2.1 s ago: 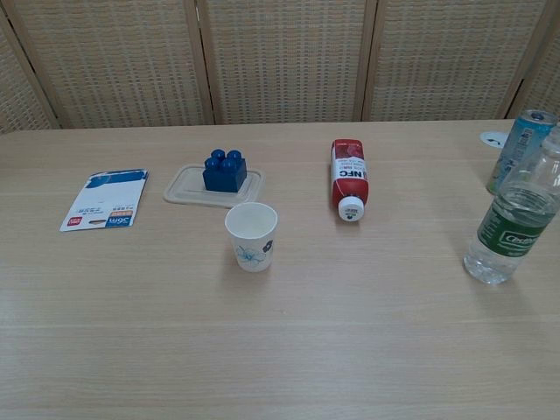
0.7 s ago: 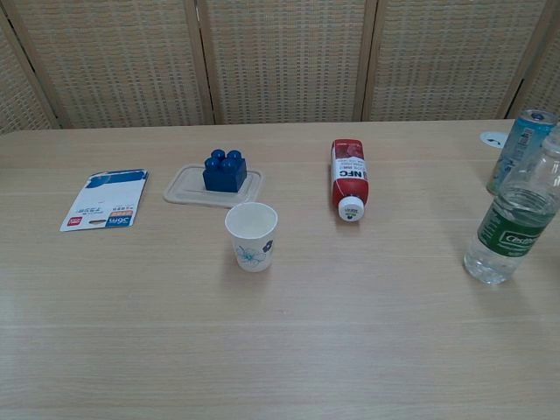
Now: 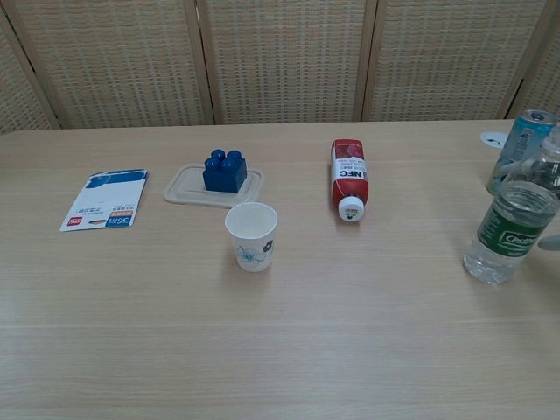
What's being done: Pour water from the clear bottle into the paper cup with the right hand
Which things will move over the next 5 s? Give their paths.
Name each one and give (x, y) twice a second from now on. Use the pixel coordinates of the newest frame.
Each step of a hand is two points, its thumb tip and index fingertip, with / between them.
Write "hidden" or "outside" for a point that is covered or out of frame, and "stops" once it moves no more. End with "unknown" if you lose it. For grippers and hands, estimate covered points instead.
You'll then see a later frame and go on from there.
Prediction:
clear water bottle with green label: (517, 212) (517, 212) (515, 210) (511, 204) (511, 192) (483, 137) (437, 126) (407, 143) (381, 155) (365, 153) (359, 160)
five-fingered robot hand: (539, 244)/(497, 173) (517, 237)/(486, 171) (496, 225)/(471, 162) (486, 215)/(468, 166) (486, 195)/(478, 179) (455, 157)/(444, 136) (408, 149)/(399, 127) (380, 168)/(373, 138) (358, 182)/(351, 147) (342, 181)/(337, 144) (339, 186)/(330, 150)

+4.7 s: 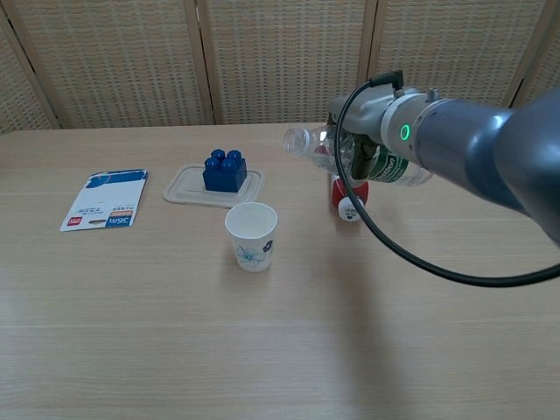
clear water bottle with green label: (362, 157) (355, 162) (350, 166) (353, 166) (360, 162) (363, 159) (362, 160) (356, 163) (376, 147) (397, 136) (413, 142)
five-fingered robot hand: (339, 184)/(334, 147) (339, 188)/(326, 152) (339, 194)/(324, 155) (341, 197)/(325, 158) (347, 196)/(329, 157) (350, 194)/(330, 156) (348, 194)/(328, 155) (341, 193)/(325, 153) (351, 170)/(347, 132) (364, 149)/(367, 121) (381, 144)/(383, 131)

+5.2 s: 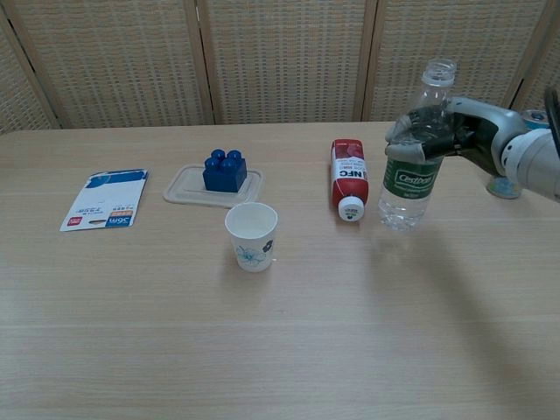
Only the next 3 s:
clear water bottle with green label: (416, 150) (417, 178) (416, 191) (417, 194) stops
five-fingered robot hand: (386, 150)/(388, 137) (388, 178)/(389, 165) (389, 190)/(386, 172) (390, 201)/(390, 151) (430, 202)/(422, 131) (479, 199)/(460, 115) outside

